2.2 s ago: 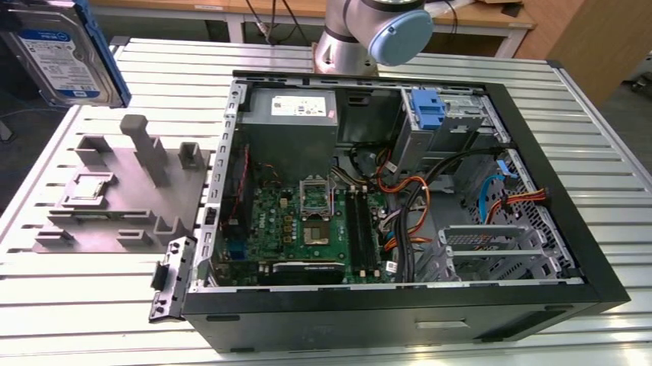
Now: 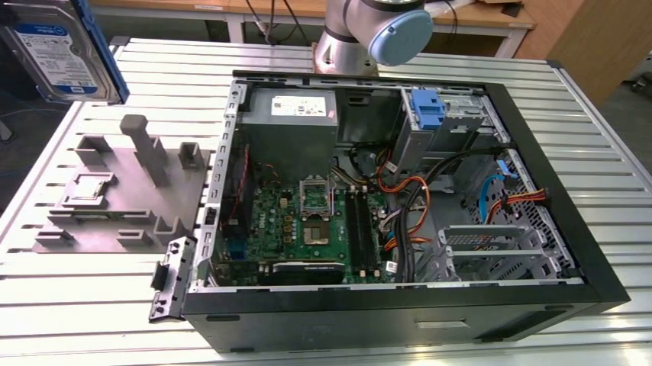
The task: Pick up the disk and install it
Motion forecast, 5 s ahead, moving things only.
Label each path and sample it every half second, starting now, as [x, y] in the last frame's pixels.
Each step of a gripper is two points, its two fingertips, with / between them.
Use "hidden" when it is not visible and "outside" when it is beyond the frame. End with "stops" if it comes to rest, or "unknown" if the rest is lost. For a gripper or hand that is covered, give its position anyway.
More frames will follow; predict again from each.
hard disk in blue caddy: [64, 50] [64, 49] [63, 47] [63, 47] [63, 46] [62, 46] [61, 44] [60, 41] [59, 37] [57, 34] [56, 32]
gripper: [23, 18]/[10, 29] [22, 16]/[9, 28] [21, 15]/[8, 27] [20, 13]/[7, 25] [20, 13]/[7, 24] [20, 13]/[7, 24] [19, 12]/[7, 24] [16, 7]/[3, 18] outside outside outside

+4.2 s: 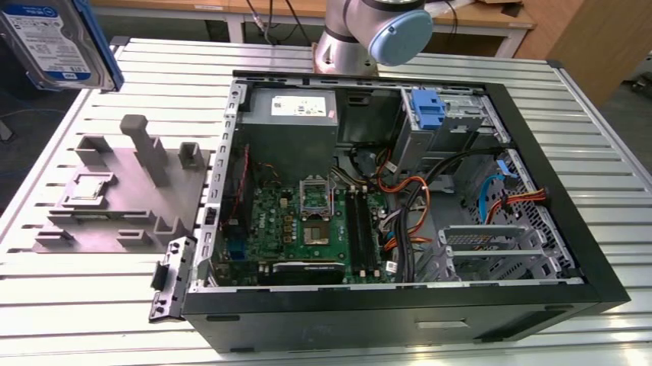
hard disk in blue caddy: [58, 36] [57, 33] [56, 31] [54, 29] [54, 28] [55, 27] [54, 24] [51, 21] [49, 18] stops

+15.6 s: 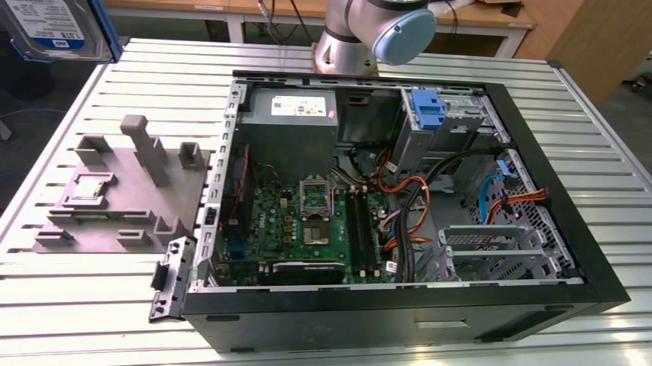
hard disk in blue caddy: [55, 8] [59, 8] [62, 8] [64, 8] [65, 8] [66, 8] [68, 9] [69, 9] [71, 10] [71, 12] [71, 15]

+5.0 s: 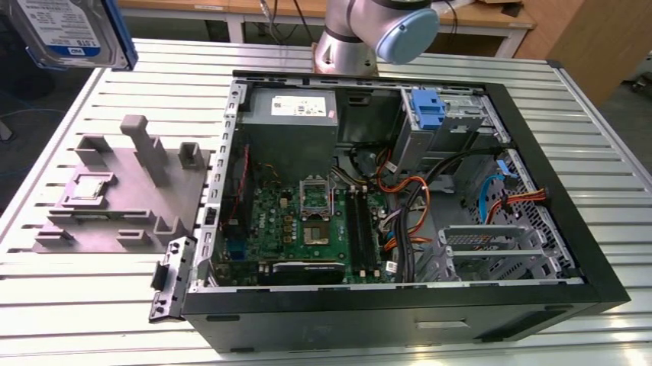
hard disk in blue caddy: [71, 15] [80, 16] [85, 16] [87, 16] [87, 16] [90, 16] [92, 16] [95, 16] [98, 16] [102, 16] [104, 16]

